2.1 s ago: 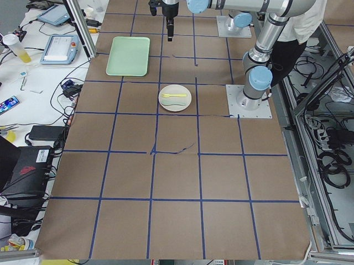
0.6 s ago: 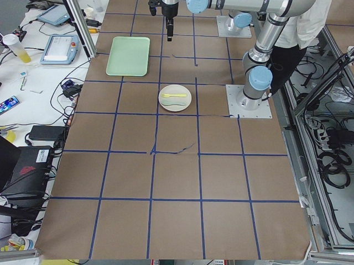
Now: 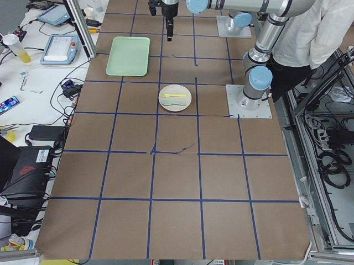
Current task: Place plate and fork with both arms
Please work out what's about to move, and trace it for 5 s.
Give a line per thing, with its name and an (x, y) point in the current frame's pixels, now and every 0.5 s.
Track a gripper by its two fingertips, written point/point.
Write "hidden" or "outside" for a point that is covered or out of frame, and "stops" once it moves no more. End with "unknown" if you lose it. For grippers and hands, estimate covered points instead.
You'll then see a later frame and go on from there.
round white plate: (175, 98) (175, 98) (175, 98) (175, 98) (175, 98) (175, 98) (174, 98) (172, 99) (169, 96) (161, 87) (153, 78)
robot's left gripper: (169, 42)/(168, 30) (169, 43)/(168, 32) (163, 66)/(162, 55) (165, 95)/(166, 83) (171, 111)/(172, 100) (172, 117)/(172, 107) (174, 117)/(173, 109) (173, 114)/(173, 113) (170, 111)/(170, 110) (162, 104)/(162, 103) (154, 91)/(154, 91)

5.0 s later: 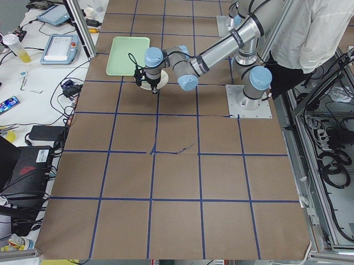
round white plate: (153, 79) (145, 65) (136, 58) (131, 55) (130, 53) stops
robot's left gripper: (155, 92)/(154, 92) (147, 77)/(147, 76) (137, 70)/(137, 70) (131, 66)/(131, 65) (132, 65)/(132, 64) (130, 62)/(130, 62) (130, 64)/(130, 55) (132, 68)/(132, 56) (144, 71)/(145, 59) (153, 52)/(153, 40) (161, 43)/(161, 32)

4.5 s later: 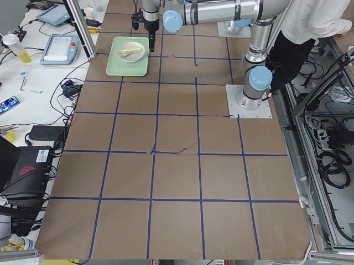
robot's left gripper: (153, 50)/(154, 38) (161, 43)/(161, 32) (161, 45)/(162, 34) (162, 46)/(162, 35) (162, 46)/(163, 35) stops
robot's right gripper: outside outside outside (158, 14)/(158, 6) (151, 32)/(149, 25) (143, 40)/(139, 34) (135, 42)/(131, 35) (136, 47)/(133, 42) (136, 50)/(133, 44) stops

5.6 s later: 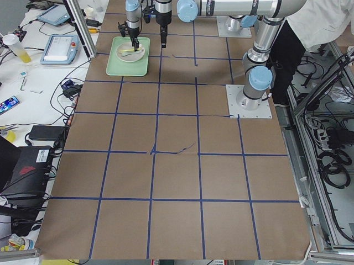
yellow plastic fork: (129, 50) (130, 50) (130, 50) (130, 46) (130, 39) (132, 37) (133, 39) stops
robot's right gripper: (136, 51)/(134, 47) (137, 52)/(135, 49) (137, 51)/(136, 49) (137, 43)/(136, 41) (138, 39)/(138, 37) (138, 37)/(138, 36) (141, 40)/(141, 39) (141, 41)/(141, 40) (140, 40)/(141, 35) (144, 16)/(145, 8) outside

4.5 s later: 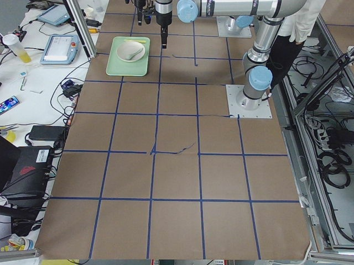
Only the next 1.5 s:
robot's right gripper: (146, 13)/(146, 5) outside outside outside

